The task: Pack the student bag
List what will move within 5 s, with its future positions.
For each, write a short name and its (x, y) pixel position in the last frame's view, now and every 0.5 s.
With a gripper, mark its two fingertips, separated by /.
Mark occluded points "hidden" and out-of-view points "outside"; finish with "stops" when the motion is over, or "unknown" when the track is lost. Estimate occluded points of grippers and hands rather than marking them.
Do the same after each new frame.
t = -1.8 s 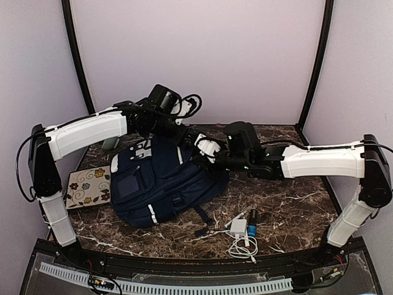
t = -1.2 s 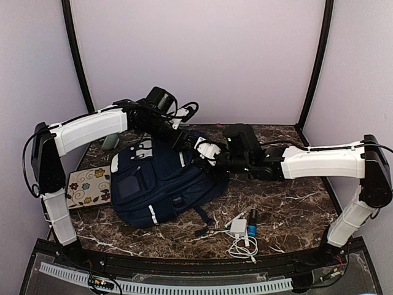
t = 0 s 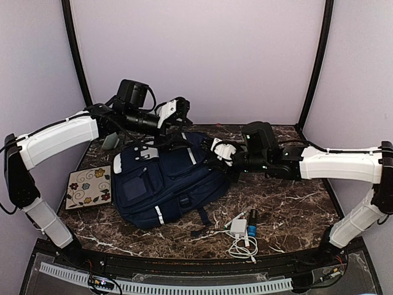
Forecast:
navy blue backpack: (170, 181) (186, 174) (180, 182) (176, 188) (175, 190) (174, 192) (173, 193) (175, 192) (178, 190) (179, 188) (176, 193)
robot's left gripper: (191, 125)/(191, 145) (191, 112)/(191, 126) (199, 110)/(196, 133) (210, 144)/(199, 165) (211, 164)/(209, 166) (215, 164)/(215, 165) (214, 159)/(214, 160) (210, 157)/(210, 158) (201, 155)/(201, 156) (181, 154)/(181, 155) (166, 165)/(166, 166)
robot's right gripper: (209, 162)/(209, 161) (221, 129)/(221, 128) (207, 142)/(207, 142) (206, 162)/(206, 161) (211, 170)/(211, 169) (219, 171)/(219, 171) (206, 177)/(206, 177) (216, 183)/(220, 176) (219, 145)/(233, 144) (232, 157)/(248, 158) (234, 213)/(250, 211)

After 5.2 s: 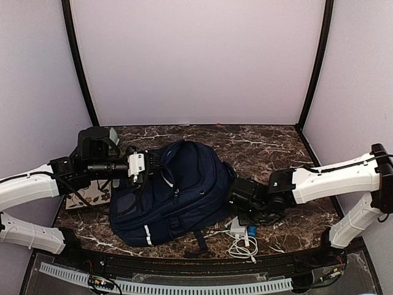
black highlighter with blue cap: (252, 222) (252, 222) (259, 213) (236, 165) (181, 152) (185, 163) (181, 161) (178, 160) stops
robot's right gripper: (241, 216)/(254, 215) (250, 215)/(261, 216) (254, 218)/(260, 217) (231, 149)/(238, 150) (175, 145)/(181, 145) (177, 156)/(184, 155) (173, 158)/(189, 155) (209, 145)/(226, 143) (235, 203)/(251, 201) (229, 225)/(248, 222) (231, 223)/(245, 221)

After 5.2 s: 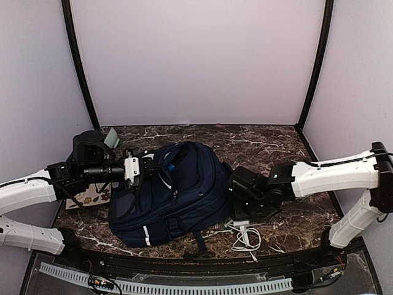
white charger with cable: (243, 231) (226, 196) (208, 161) (192, 137) (183, 168) (182, 170) (181, 170) (173, 169) (170, 168) stops
robot's left gripper: (163, 167)/(163, 168) (163, 167)/(163, 168) (162, 167)/(162, 168) (161, 167)/(162, 168) (161, 165)/(161, 166) (161, 164)/(161, 165) (161, 165)/(161, 165) (158, 161)/(158, 162) stops
robot's right gripper: (232, 213)/(247, 212) (263, 112)/(275, 119) (214, 31)/(228, 38) (186, 124)/(197, 128) (175, 155)/(187, 158) (179, 139)/(205, 138) (186, 159)/(195, 159) (156, 164)/(162, 164) (214, 159)/(226, 160) (231, 228)/(247, 224) (235, 234)/(241, 233)

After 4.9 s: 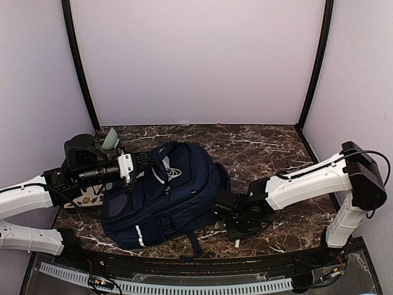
white marker with red cap: (238, 232) (241, 232) (210, 189) (174, 142) (174, 157) (174, 162) (174, 162) (174, 162) (174, 163) (174, 167) (175, 167)
white pen with green tip: hidden (234, 216) (234, 216) (234, 216) (234, 216) (234, 216) (234, 216) (235, 220) (238, 231) stops
robot's right gripper: (235, 235)/(242, 233) (239, 235)/(242, 234) (230, 181)/(233, 181) (171, 150)/(173, 150) (173, 162)/(177, 163) (182, 153)/(201, 151) (238, 196)/(254, 192) (238, 206)/(246, 203) (240, 222)/(250, 218) (225, 241)/(234, 224) (233, 236)/(235, 232)

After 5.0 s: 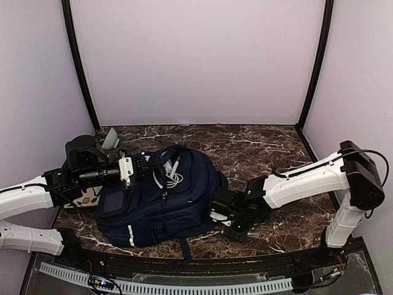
white marker with red cap: (175, 167) (175, 167) (175, 167) (177, 168) (182, 172) (184, 174) (179, 172) (173, 164) (172, 165) hidden hidden
white pen with green tip: (240, 234) (215, 204) (190, 175) (175, 158) (175, 162) (180, 170) (177, 172) (171, 166) (180, 168) (184, 168) hidden
robot's left gripper: (159, 165)/(159, 166) (159, 164)/(159, 165) (159, 164)/(159, 165) (158, 163)/(158, 164) (158, 164)/(158, 164) (158, 164)/(158, 164) (158, 164)/(158, 165) (158, 164)/(158, 165) (158, 164)/(158, 165) (156, 121)/(166, 151) (145, 165)/(148, 179)
robot's right gripper: (232, 237)/(235, 231) (241, 232)/(243, 230) (211, 137)/(213, 137) (170, 161)/(171, 162) (167, 158)/(178, 160) (193, 163)/(201, 163) (188, 175)/(194, 174) (179, 162)/(184, 161) (188, 152)/(200, 148) (192, 161)/(203, 158) (176, 202)/(186, 197)

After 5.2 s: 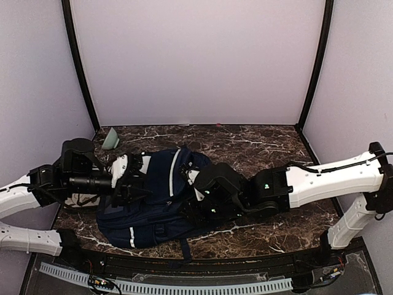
navy blue backpack: (162, 198) (162, 198) (162, 197) (163, 196) (165, 195) (165, 195) (171, 196) stops
robot's left gripper: (149, 179)/(152, 193) (153, 188)/(155, 207) (162, 195)/(163, 201) (174, 188)/(175, 189) (176, 186)/(176, 187) (175, 185)/(176, 186) (177, 189)/(177, 190) (192, 187)/(193, 203) (207, 177)/(209, 187) (206, 177)/(207, 183) (206, 179)/(206, 182)
robot's right gripper: (178, 211)/(188, 206) (196, 188)/(204, 186) (205, 188)/(213, 185) (194, 196)/(202, 194) (189, 192)/(199, 191) (195, 189)/(196, 189) (217, 179)/(217, 179) (213, 187)/(214, 187) (214, 187)/(215, 186) (216, 186)/(217, 185) (219, 179)/(220, 179)

